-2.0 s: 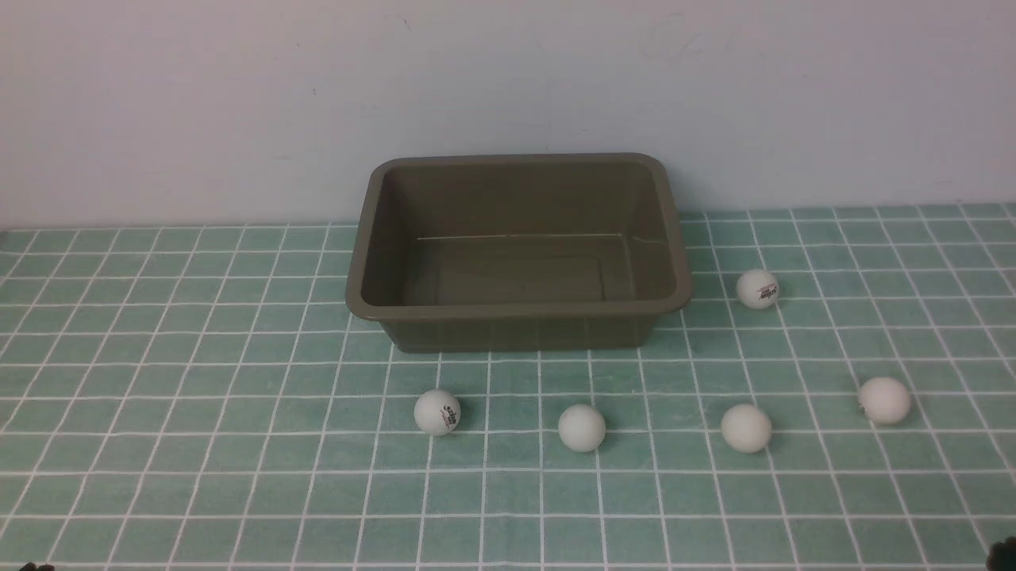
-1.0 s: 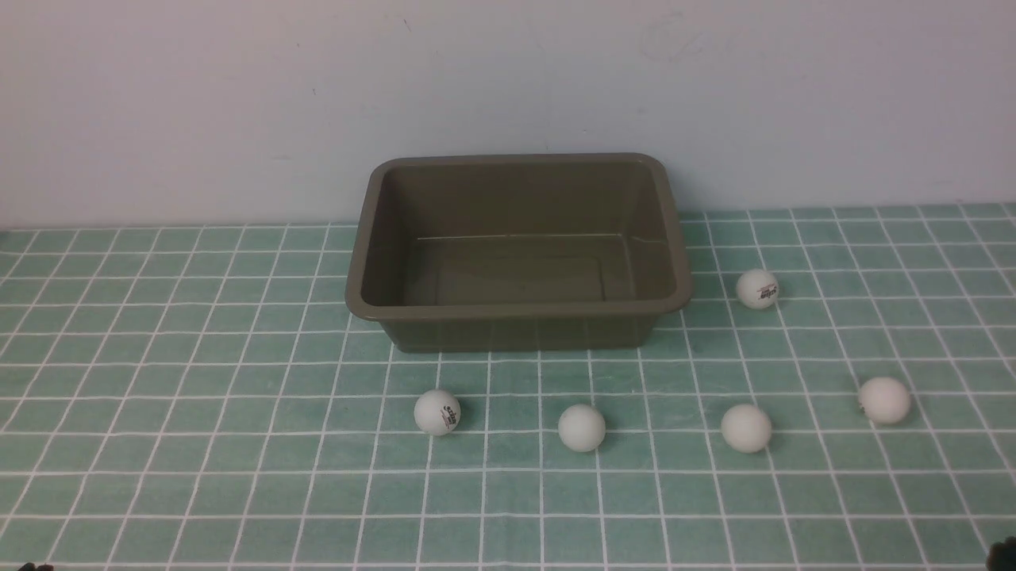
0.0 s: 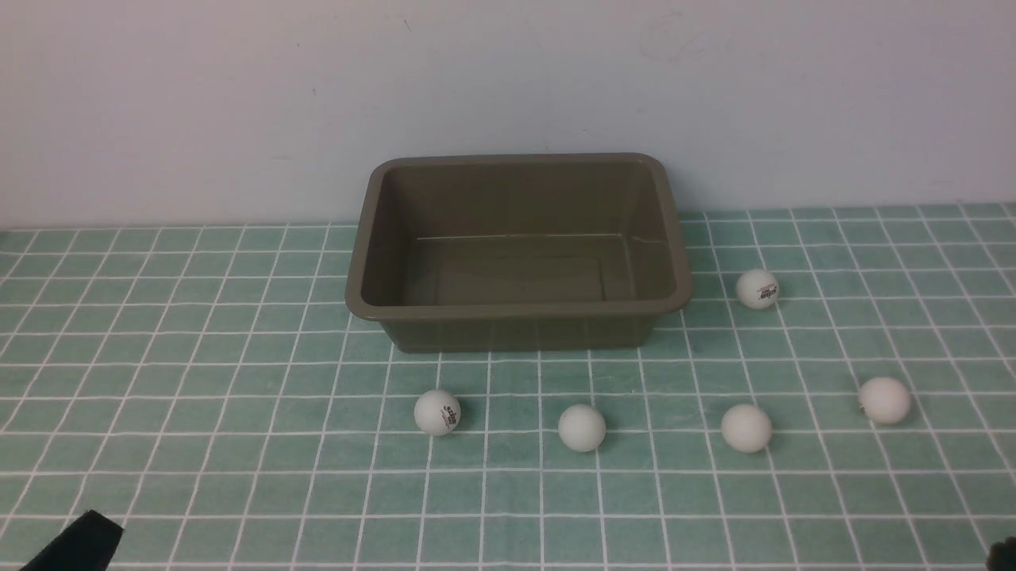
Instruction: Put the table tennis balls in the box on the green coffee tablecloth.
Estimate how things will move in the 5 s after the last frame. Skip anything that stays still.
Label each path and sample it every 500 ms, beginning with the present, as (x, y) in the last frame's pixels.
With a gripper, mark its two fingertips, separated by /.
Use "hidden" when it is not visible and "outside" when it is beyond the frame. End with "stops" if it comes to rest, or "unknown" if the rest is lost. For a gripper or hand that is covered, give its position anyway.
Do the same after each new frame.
robot's left gripper: (43, 509)/(43, 509) outside (249, 401)/(249, 401) (405, 442)/(405, 442) (417, 371)/(435, 374) (414, 405)/(475, 411) (426, 412)/(485, 418) (432, 423)/(482, 430) (395, 434)/(438, 444) (458, 254)/(499, 263) (477, 249)/(513, 257)

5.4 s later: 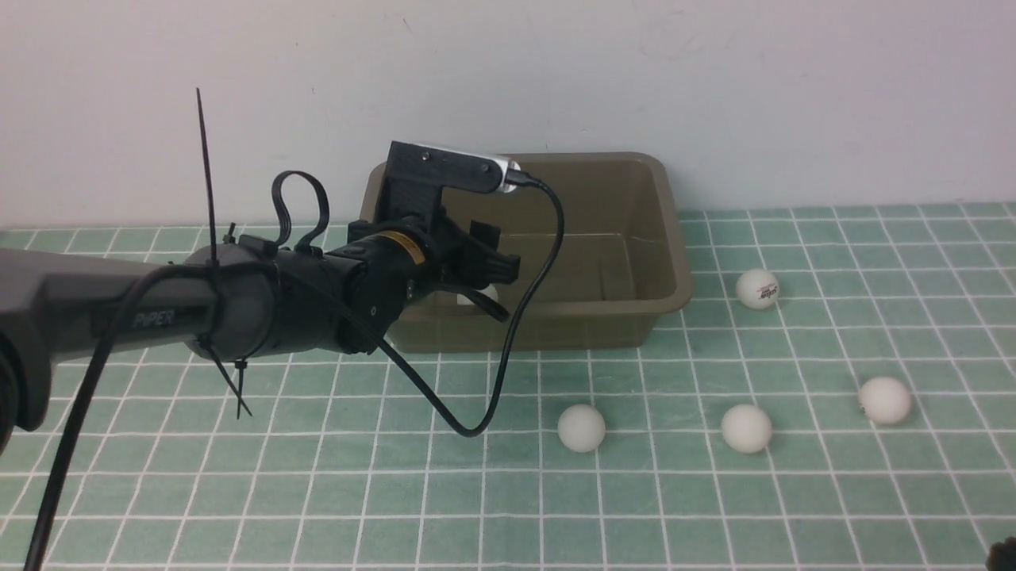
white table tennis ball: (478, 297) (499, 291) (520, 286) (529, 280) (528, 279) stops
robot's left gripper: (465, 236)/(510, 245) (428, 77)/(452, 83) (205, 193)/(205, 193) (24, 435)/(24, 435) outside outside outside outside stops
robot's right gripper: outside outside outside (1001, 569)/(1002, 569) outside outside (962, 270)/(962, 270) (893, 275)/(894, 275) (816, 219)/(817, 219) (775, 237)/(786, 236) (746, 256)/(796, 253)

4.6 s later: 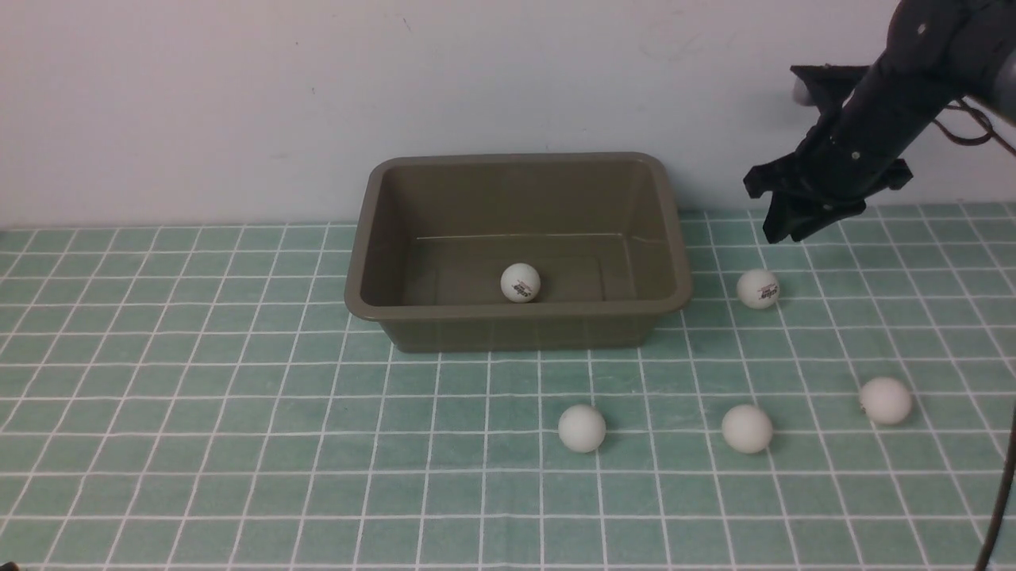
white table tennis ball: (757, 289) (757, 289) (757, 289) (757, 289) (751, 219) (611, 178) (583, 229) (556, 281) (541, 303) stops
robot's right gripper: (768, 239)/(786, 238) (744, 260)/(795, 257) (737, 284)/(787, 281) (733, 293)/(767, 293) (726, 228)/(760, 228) (593, 170)/(622, 175) (547, 246)/(584, 236) (649, 115)/(698, 104) (873, 223)/(938, 209) (866, 342)/(926, 330) (858, 388)/(914, 375)

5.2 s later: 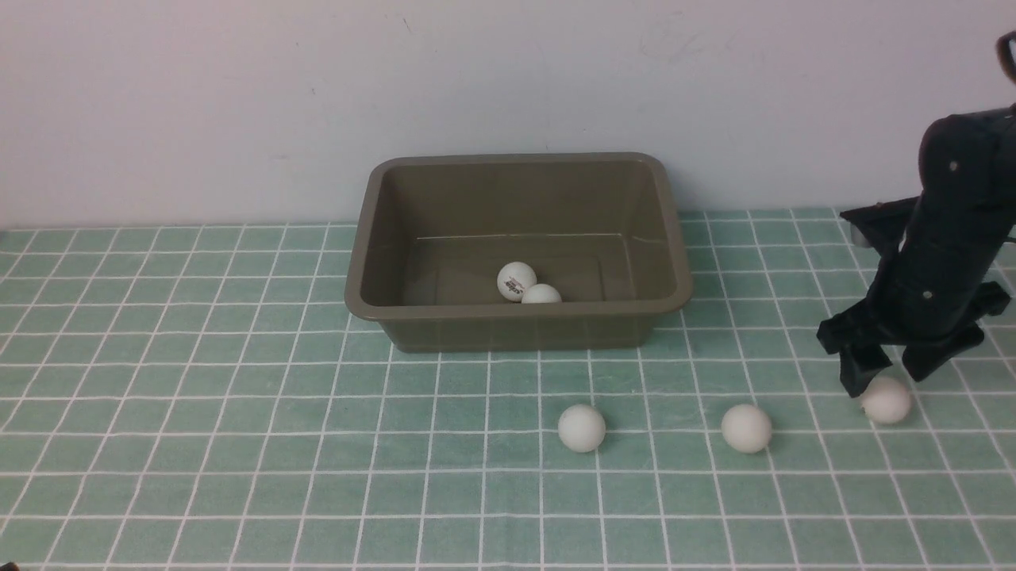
white table tennis ball: (884, 400) (884, 387) (804, 296) (694, 187) hidden hidden hidden (575, 316) stops
robot's right gripper: (858, 392)/(914, 379) (863, 416)/(906, 407) (742, 232)/(779, 234) (588, 248)/(621, 233) (614, 216)/(657, 192) (728, 112)/(786, 90) (768, 306)/(823, 285) (747, 372)/(799, 353) (731, 397)/(780, 379) (712, 427)/(761, 411) (719, 451)/(765, 436)

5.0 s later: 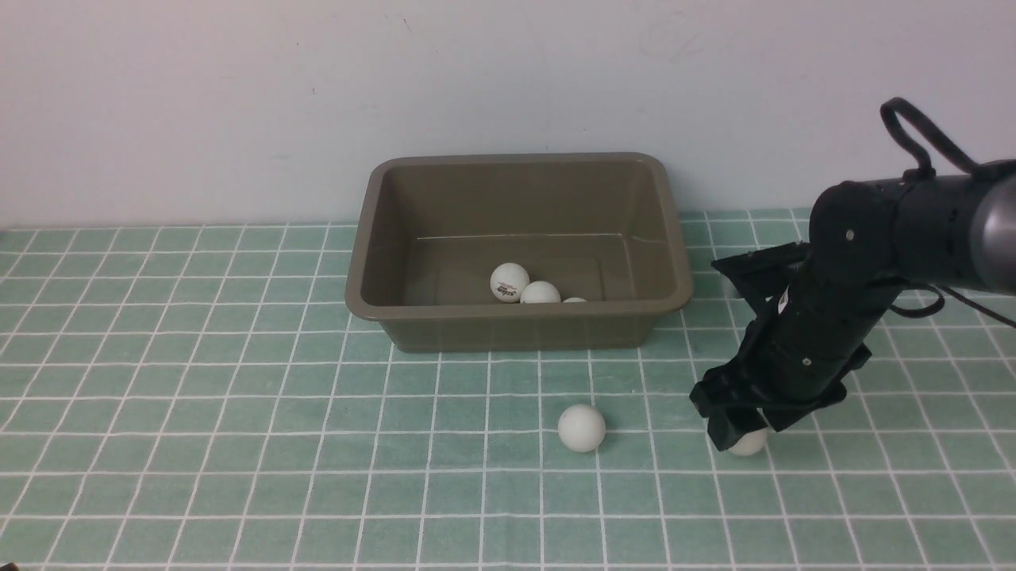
white table tennis ball: (743, 431) (721, 366) (678, 255) hidden (578, 238) (570, 238) (564, 239) (557, 239) (552, 239) hidden hidden
white table tennis ball: (581, 427) (581, 427) (581, 427) (581, 427) (581, 427) (581, 427) (582, 427) (582, 428) (577, 422) (547, 389) (525, 365)
robot's right gripper: (719, 451)/(765, 436) (726, 456)/(763, 443) (662, 290)/(699, 279) (557, 244)/(593, 231) (562, 215)/(609, 201) (498, 247)/(552, 224) (559, 413)/(606, 380) (551, 382)/(600, 351) (552, 433)/(599, 402) (562, 452)/(596, 429) (485, 321)/(518, 299)

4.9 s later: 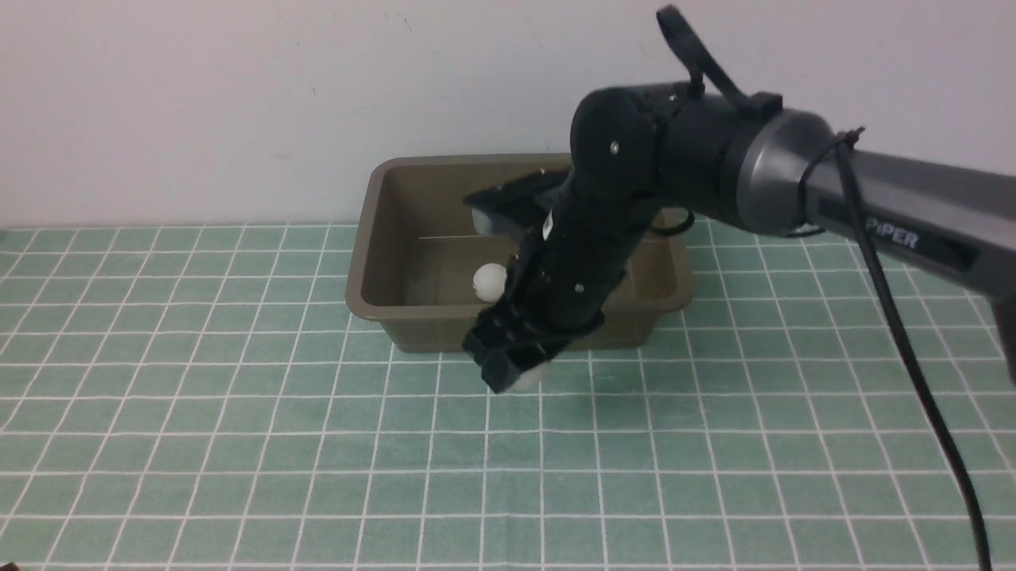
white table tennis ball: (525, 365) hidden (589, 269) (611, 233) stops
robot's left gripper: outside outside outside outside outside outside outside outside outside outside (28, 557)/(28, 557)
robot's right gripper: (501, 404)/(535, 383) (547, 223)/(582, 203) (561, 258)/(602, 228) outside (903, 122)/(903, 122) (906, 127)/(906, 127) (1014, 161)/(1014, 161) outside outside outside outside

